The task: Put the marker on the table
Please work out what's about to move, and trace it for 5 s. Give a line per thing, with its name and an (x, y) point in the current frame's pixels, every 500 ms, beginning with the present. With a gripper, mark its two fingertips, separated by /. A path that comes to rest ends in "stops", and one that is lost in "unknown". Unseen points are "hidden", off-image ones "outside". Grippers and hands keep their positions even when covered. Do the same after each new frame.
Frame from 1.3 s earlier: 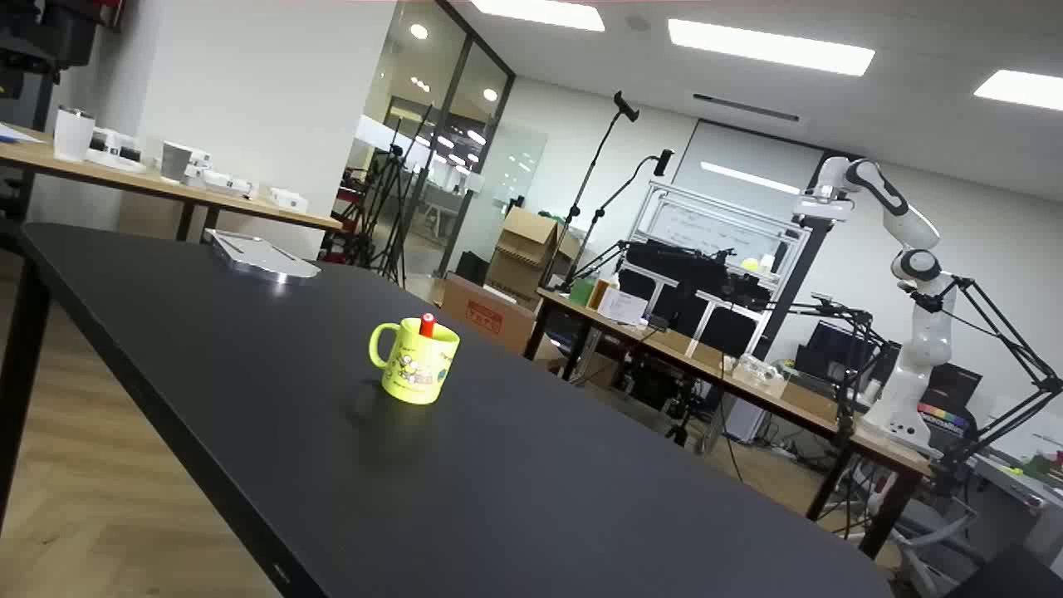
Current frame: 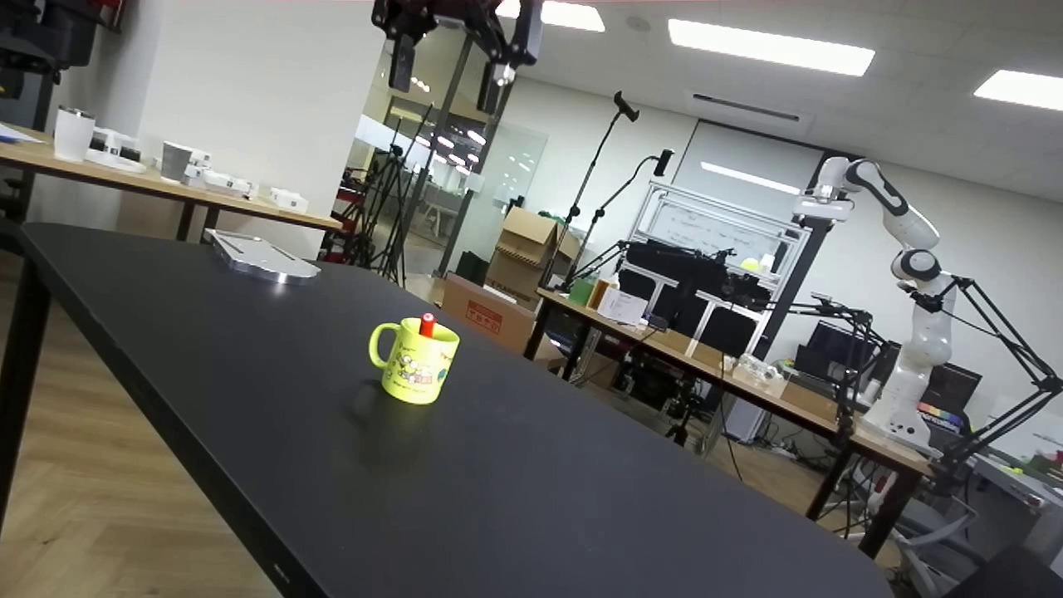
black two-finger gripper: (399, 88)/(487, 111) (413, 139)/(491, 172) (434, 177)/(502, 215) (453, 205)/(508, 244) (447, 245)/(481, 294) (444, 275)/(461, 331) (438, 286)/(448, 337) (423, 299)/(428, 325) (416, 300)/(419, 315) (418, 284)/(419, 316) (416, 287)/(418, 321)

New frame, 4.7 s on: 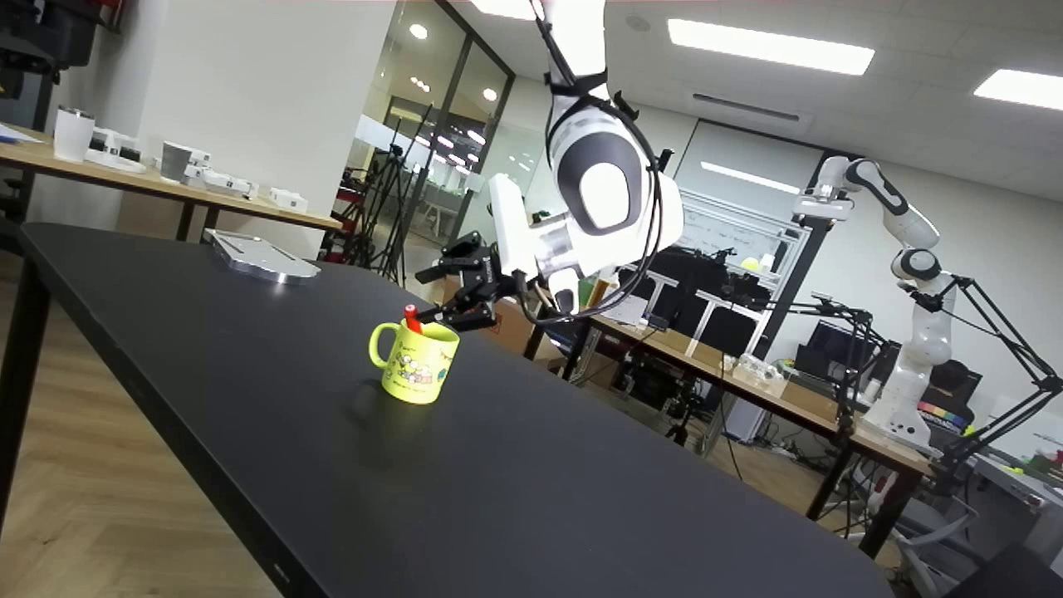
red-capped marker: (420, 346) (418, 346) (428, 331) (455, 294) (482, 257) (569, 296) (676, 468) (669, 577) hidden hidden (646, 596)
black two-finger gripper: (419, 277)/(419, 317) (413, 296)/(418, 325) (420, 293)/(427, 313) (446, 256)/(453, 274) (471, 219)/(478, 235) (550, 263)/(561, 277) (639, 439)/(656, 455) (648, 573)/(669, 576) (651, 596)/(672, 596) (646, 596)/(667, 596) (634, 596)/(654, 596)

